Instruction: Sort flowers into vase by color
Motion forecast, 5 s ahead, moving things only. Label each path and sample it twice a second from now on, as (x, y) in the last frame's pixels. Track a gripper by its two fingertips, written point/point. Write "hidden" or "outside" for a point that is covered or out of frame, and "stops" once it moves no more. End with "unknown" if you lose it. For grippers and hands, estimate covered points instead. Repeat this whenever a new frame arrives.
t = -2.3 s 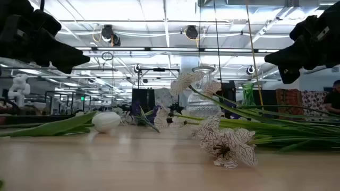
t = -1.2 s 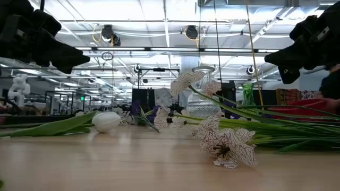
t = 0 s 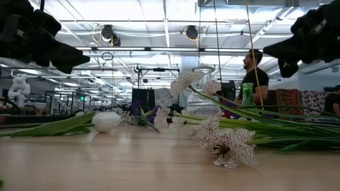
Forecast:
purple flower bunch: (266, 115) (266, 115) (266, 115) (266, 115) (266, 115) (266, 115) (266, 115) (270, 101) (258, 47) (227, 3) (203, 5)
robot's right gripper: (263, 50)/(263, 50) (249, 49)/(249, 49) (250, 56)/(250, 56) (289, 77)/(293, 78) (300, 109)/(308, 113) (305, 133)/(313, 130) (298, 140)/(305, 138) (314, 131)/(314, 131) (258, 33)/(258, 33) outside outside

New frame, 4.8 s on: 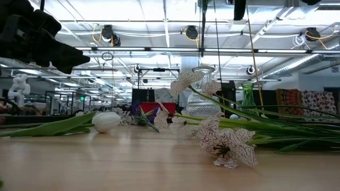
purple flower bunch: (205, 3) (202, 14) (202, 31) (201, 40) (200, 44) (200, 45) stops
robot's left gripper: (88, 61)/(80, 56) (88, 61)/(80, 56) (88, 61)/(80, 56) (88, 61)/(80, 56) (88, 61)/(80, 56) (88, 61)/(80, 56) (90, 61)/(87, 51) (104, 38)/(107, 29) (89, 81)/(96, 80) (67, 101)/(74, 105) (58, 125)/(66, 128)
robot's right gripper: outside (197, 9)/(197, 9) (194, 44)/(194, 45) (209, 37)/(211, 47) (236, 41)/(236, 53) (277, 73)/(277, 74) (307, 90)/(307, 90) (313, 95)/(313, 95) stops

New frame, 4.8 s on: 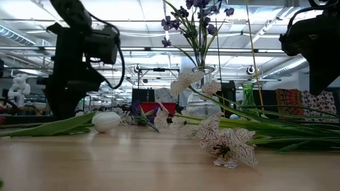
small white flower bunch: (96, 118) (94, 116) (91, 93) (96, 45) hidden hidden hidden hidden hidden hidden hidden
short purple flower sprig: (145, 116) (144, 116) (137, 116) (129, 116) stops
robot's left gripper: (59, 118)/(67, 121) (61, 127)/(63, 128) (73, 91)/(73, 91) (89, 39)/(89, 39) outside outside outside outside outside outside outside
robot's right gripper: (313, 94)/(313, 94) (306, 93)/(306, 93) (306, 93)/(306, 93) (305, 93)/(305, 93) (288, 46)/(288, 46) outside outside outside outside outside outside

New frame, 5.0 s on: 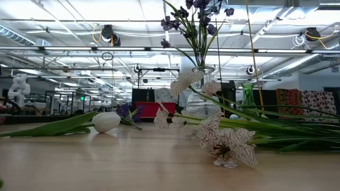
small white flower bunch: hidden hidden (256, 6) (251, 22) (248, 33) (245, 47) (239, 58) (235, 63) stops
robot's right gripper: outside outside (246, 10)/(246, 10) (243, 29)/(243, 29) (240, 39)/(240, 39) (239, 57)/(239, 58) (232, 68)/(234, 69) (237, 62)/(244, 65) (266, 54)/(275, 58) (274, 74)/(283, 74) (273, 92)/(281, 91)

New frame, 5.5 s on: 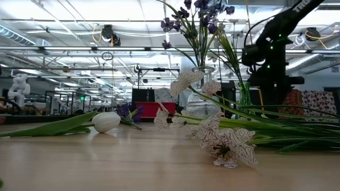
red tulip: hidden hidden hidden hidden hidden (277, 98) (287, 39) (289, 4) (269, 3) (245, 2) (230, 4)
robot's right gripper: (271, 108)/(278, 108) (272, 122)/(280, 122) (277, 122)/(277, 122) (278, 123)/(281, 123) (283, 132)/(287, 132) (288, 105)/(288, 105) (282, 33)/(282, 33) outside outside outside outside

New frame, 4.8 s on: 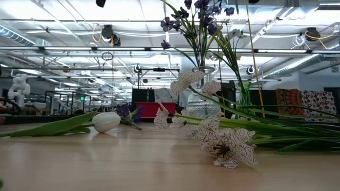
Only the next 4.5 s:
red tulip: (236, 3) (220, 4) (207, 7) (200, 13) (201, 22) (201, 33) (201, 38) (196, 40) stops
robot's left gripper: outside outside outside outside outside outside outside outside (128, 7)/(130, 0) (132, 33)/(136, 27)
robot's right gripper: outside outside outside (190, 10)/(190, 10) (198, 26)/(198, 26) (199, 38)/(199, 38) (199, 42)/(201, 44) (215, 27)/(217, 34) (255, 30)/(255, 31) (315, 66)/(315, 66)

